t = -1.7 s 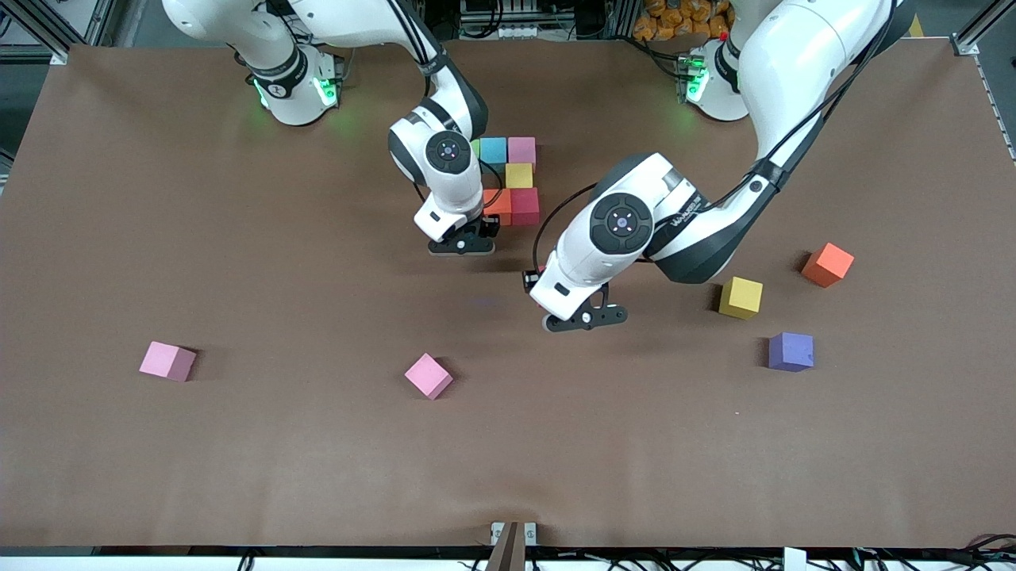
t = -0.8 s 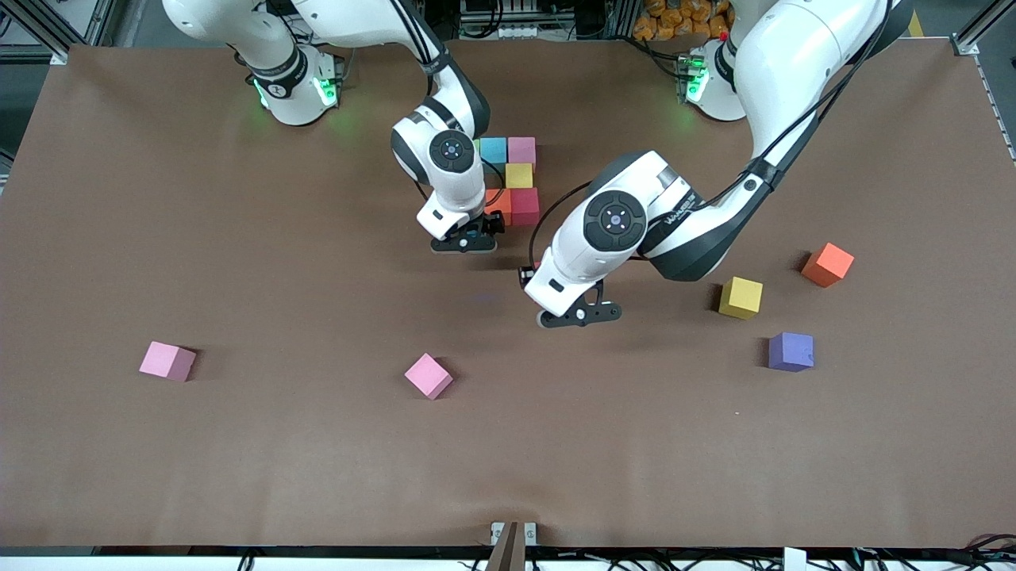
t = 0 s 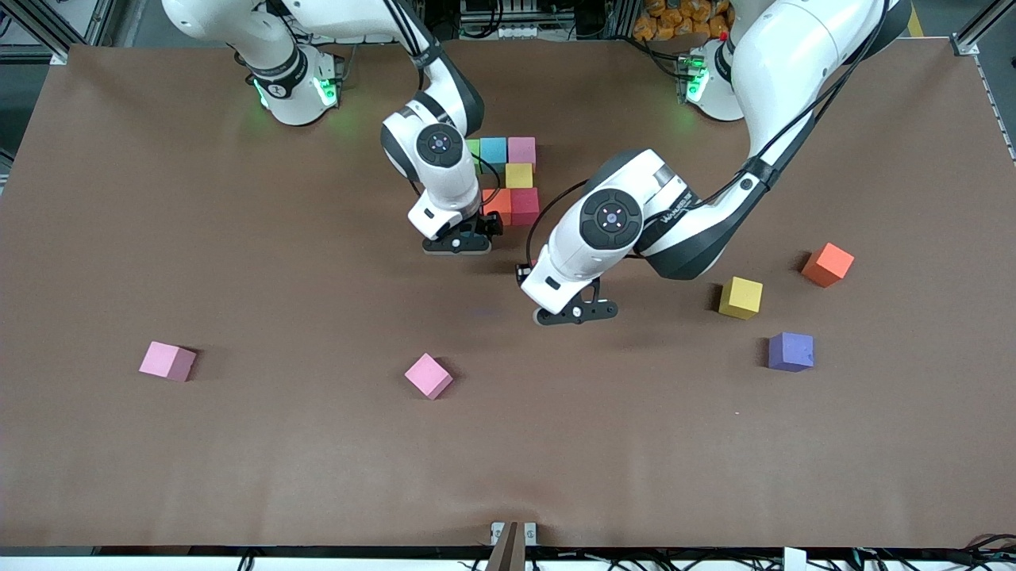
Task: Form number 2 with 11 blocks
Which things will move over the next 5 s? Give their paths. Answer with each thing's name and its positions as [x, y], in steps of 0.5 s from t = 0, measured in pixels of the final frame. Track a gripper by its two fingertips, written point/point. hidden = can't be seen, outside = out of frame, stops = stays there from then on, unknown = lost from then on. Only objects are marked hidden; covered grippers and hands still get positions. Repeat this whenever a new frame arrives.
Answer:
red block: hidden hidden [494, 268] hidden hidden hidden hidden hidden hidden [468, 259] [468, 259]
robot's left gripper: [533, 283]/[560, 280] [512, 270]/[540, 268] [491, 274]/[517, 274] [473, 273]/[498, 273] [462, 270]/[485, 270] [460, 270]/[484, 269] [455, 262]/[478, 261] [451, 261]/[485, 261] [447, 267]/[488, 270] [459, 283]/[506, 285] [540, 283]/[589, 285]
robot's right gripper: [448, 239]/[488, 239] [426, 238]/[467, 239] [357, 253]/[399, 261] [249, 293]/[289, 305] [157, 338]/[202, 348] [110, 355]/[154, 366] [123, 355]/[163, 366] [125, 354]/[164, 363] [130, 360]/[169, 368] [140, 359]/[178, 366] [150, 361]/[181, 366]

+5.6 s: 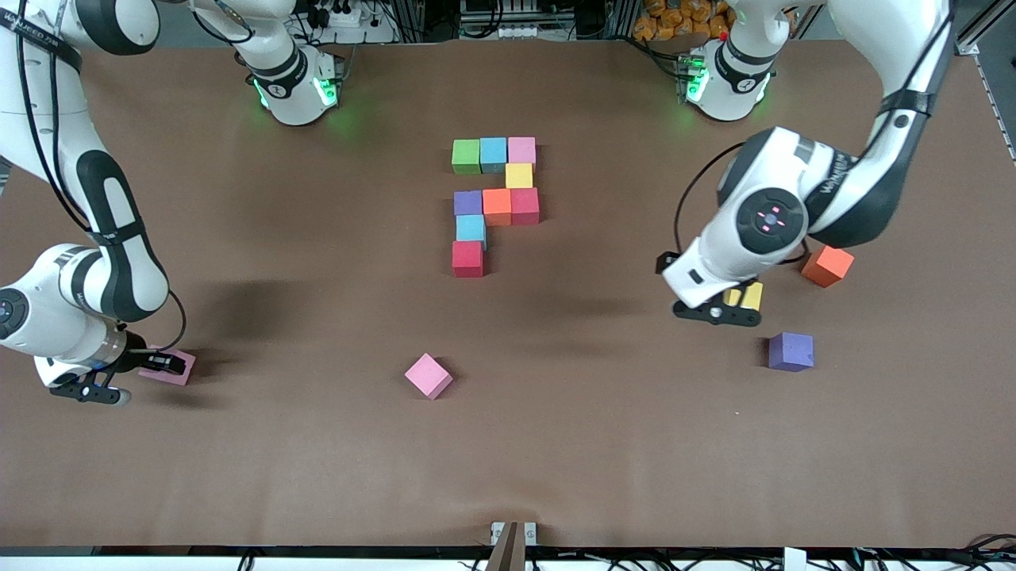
pink block: [168, 365] [210, 372] [269, 372] [363, 350] [431, 318] [463, 299] [489, 278] [500, 265] [506, 254] stops
yellow block: [740, 298] [740, 298] [740, 298] [740, 298] [740, 298] [740, 298] [740, 298] [740, 298] [738, 301] [732, 309] [725, 313]
robot's left gripper: [670, 275]/[720, 281] [688, 275]/[737, 280] [721, 281]/[768, 290] [728, 281]/[772, 293] [733, 285]/[775, 297] [724, 287]/[765, 296] [727, 290]/[767, 300] [725, 294]/[764, 303] [729, 298]/[755, 305] [719, 306]/[745, 313] [723, 313]/[750, 320]
robot's right gripper: [155, 366]/[179, 370] [162, 380]/[190, 381] [263, 376]/[292, 369] [352, 352]/[379, 340] [422, 321]/[444, 303] [447, 308]/[464, 287] [483, 284]/[493, 261] [497, 275]/[500, 252] [510, 261]/[512, 238] stops

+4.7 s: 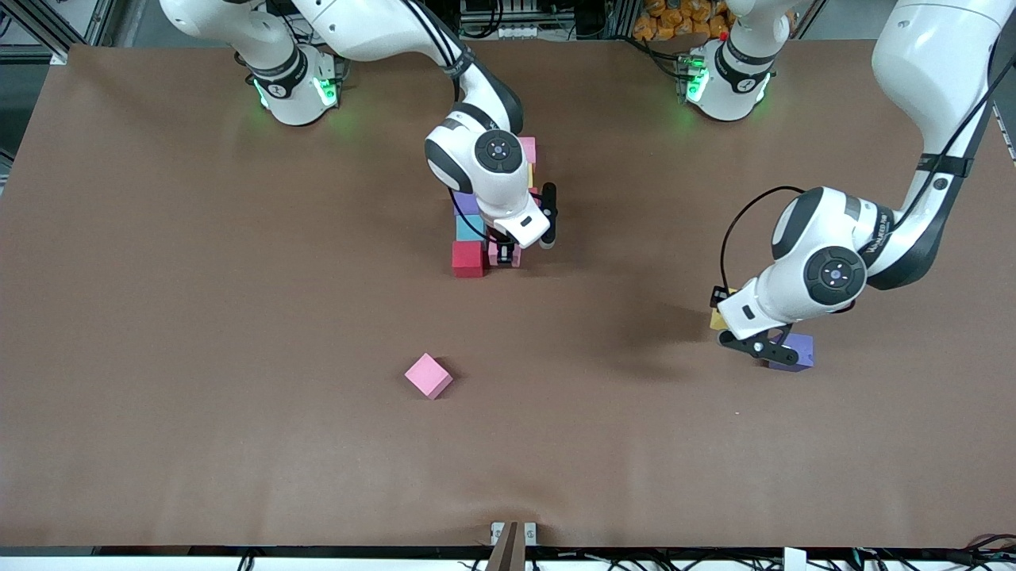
yellow block: [730, 312] [721, 313] [714, 313] [710, 311] [710, 311] [710, 311] [708, 310] [705, 309] [701, 306] [691, 299] [676, 292]
robot's left gripper: [721, 309]/[748, 316] [717, 313]/[744, 320] [703, 311]/[729, 317] [700, 310]/[726, 315] [699, 309]/[725, 315] [700, 310]/[726, 315] [698, 309]/[725, 315] [696, 309]/[723, 314] [692, 307]/[718, 310] [682, 303]/[709, 303] [673, 295]/[700, 294]

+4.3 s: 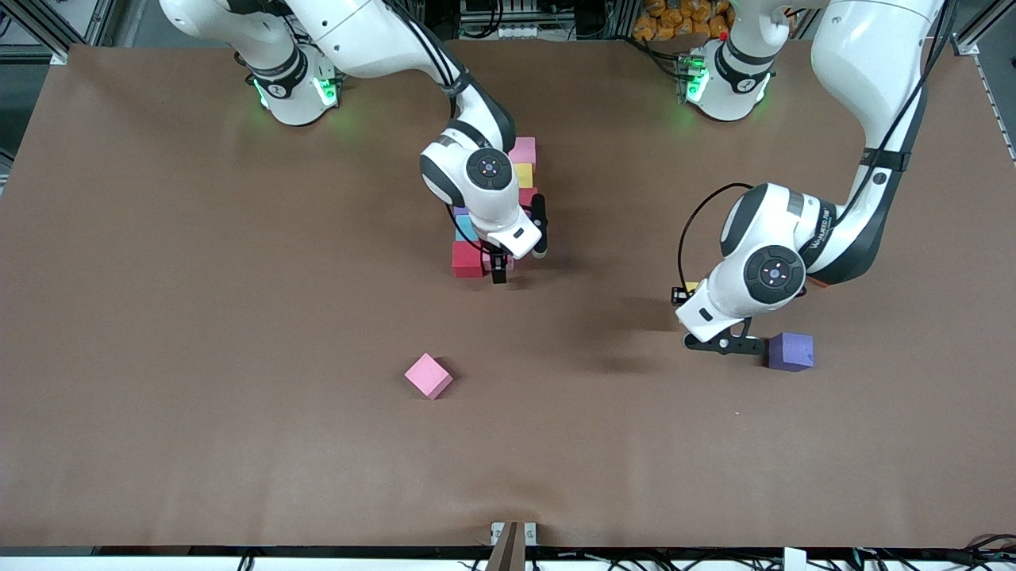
yellow block: [697, 301] [681, 294] [666, 287] [649, 279] [620, 265] [592, 254] [571, 255] [551, 254] [540, 253] stops
robot's left gripper: [686, 304]/[713, 306] [675, 299]/[701, 298] [668, 294]/[694, 290] [640, 285]/[665, 276] [613, 272]/[633, 255] [589, 265]/[602, 244] [571, 270]/[577, 248] [550, 265]/[551, 242] [541, 263]/[541, 241] stops
robot's right gripper: [500, 277]/[499, 240] [500, 276]/[500, 239] [493, 276]/[493, 237] [479, 277]/[480, 237] [436, 276]/[443, 231] [362, 285]/[381, 237] [290, 306]/[325, 263] [235, 310]/[288, 287] [191, 309]/[247, 304] [152, 304]/[207, 309] [96, 286]/[154, 290]

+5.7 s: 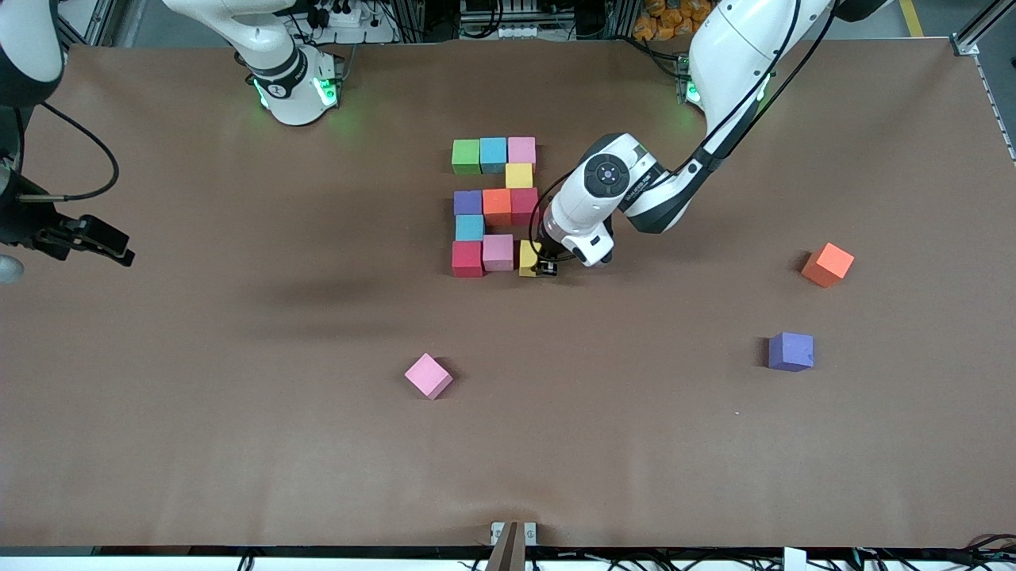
robot's left gripper: [536, 270]/[536, 248] [534, 268]/[534, 247] [533, 268]/[533, 246] [531, 268]/[532, 246] [530, 269]/[531, 247] [530, 275]/[531, 238] [508, 262]/[513, 225] [498, 258]/[512, 220] [506, 271]/[538, 243] [535, 274]/[581, 264] [601, 270]/[656, 268]
robot's right gripper: [71, 255]/[130, 260] [66, 248]/[126, 254] [67, 248]/[127, 254] [67, 248]/[127, 253] [63, 241]/[124, 247] [65, 243]/[126, 248] [67, 243]/[128, 248] [67, 243]/[128, 248] [61, 242]/[122, 248] [31, 234]/[93, 243] [12, 232]/[77, 241]

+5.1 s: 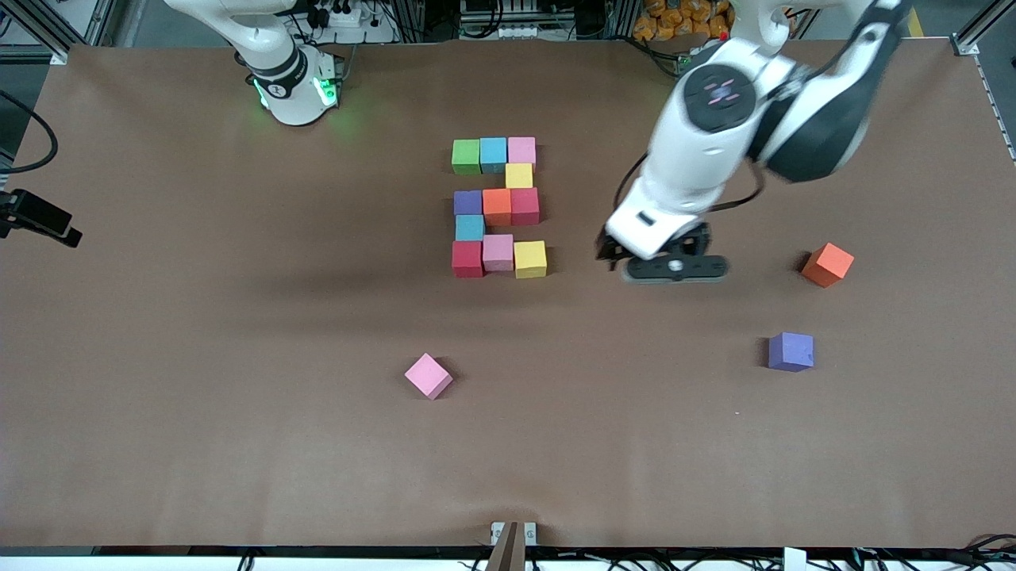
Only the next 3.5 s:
robot's left gripper: [613, 267]/[669, 266] [712, 249]/[776, 252] [815, 227]/[882, 229] [856, 210]/[925, 210] [856, 210]/[927, 215] [834, 208]/[903, 207] stops

